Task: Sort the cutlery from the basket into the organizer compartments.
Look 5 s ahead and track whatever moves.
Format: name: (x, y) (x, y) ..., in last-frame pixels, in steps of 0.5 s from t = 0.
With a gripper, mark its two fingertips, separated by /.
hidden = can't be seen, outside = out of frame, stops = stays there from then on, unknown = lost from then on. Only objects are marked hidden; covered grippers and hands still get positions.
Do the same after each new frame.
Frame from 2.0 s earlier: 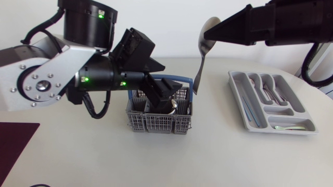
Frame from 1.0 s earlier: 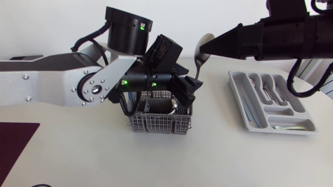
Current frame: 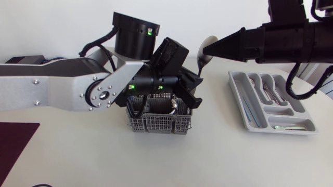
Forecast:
large metal spoon: (200, 71) (195, 67) (190, 62) (186, 59) (188, 60) (188, 61) (187, 62) (196, 62) (211, 60) (249, 68) (260, 77)
robot's left gripper: (191, 75)/(210, 93) (199, 84)/(200, 85) (195, 80)/(196, 80) (192, 71)/(193, 72) (194, 71)/(194, 71) (195, 73)/(195, 73) (195, 73)/(195, 73) (192, 73)/(201, 75) (174, 69)/(192, 75) (147, 58)/(167, 68) (126, 70)/(143, 84)
robot's right gripper: (202, 52)/(202, 52) (201, 51)/(203, 52) (207, 56)/(214, 57) (196, 84)/(205, 79) (186, 85)/(193, 81) (184, 86)/(191, 82) (186, 84)/(187, 84) (183, 87)/(183, 87) (204, 83)/(204, 83) (248, 82)/(248, 82) (260, 88)/(260, 88)

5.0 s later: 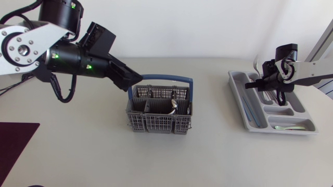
large metal spoon: (260, 77) (259, 83) (259, 87) (259, 89) hidden hidden hidden hidden hidden hidden hidden
robot's left gripper: (126, 70)/(143, 84) (119, 81)/(135, 96) (116, 78)/(133, 94) (113, 86)/(129, 107) (105, 98)/(118, 124) (124, 105)/(133, 131) (134, 109)/(140, 127) (140, 109)/(143, 120) (143, 110)/(143, 111) (145, 102)/(145, 102) (136, 104)/(139, 114)
robot's right gripper: (260, 88)/(260, 88) (258, 92)/(258, 92) (256, 91)/(263, 91) (253, 75)/(264, 73) (234, 80)/(246, 77) (213, 89)/(224, 84) (205, 92)/(215, 87) (202, 94)/(212, 88) (196, 98)/(206, 91) (193, 98)/(203, 91) (194, 101)/(203, 93)

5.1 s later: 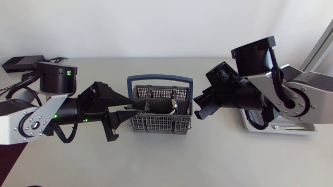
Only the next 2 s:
metal table knife: (145, 113) (145, 113) (146, 113) (145, 107) (136, 88)
robot's left gripper: (134, 106)/(138, 117) (138, 109)/(141, 115) (144, 115)/(145, 118) (147, 114)/(147, 114) (138, 92)/(138, 92)

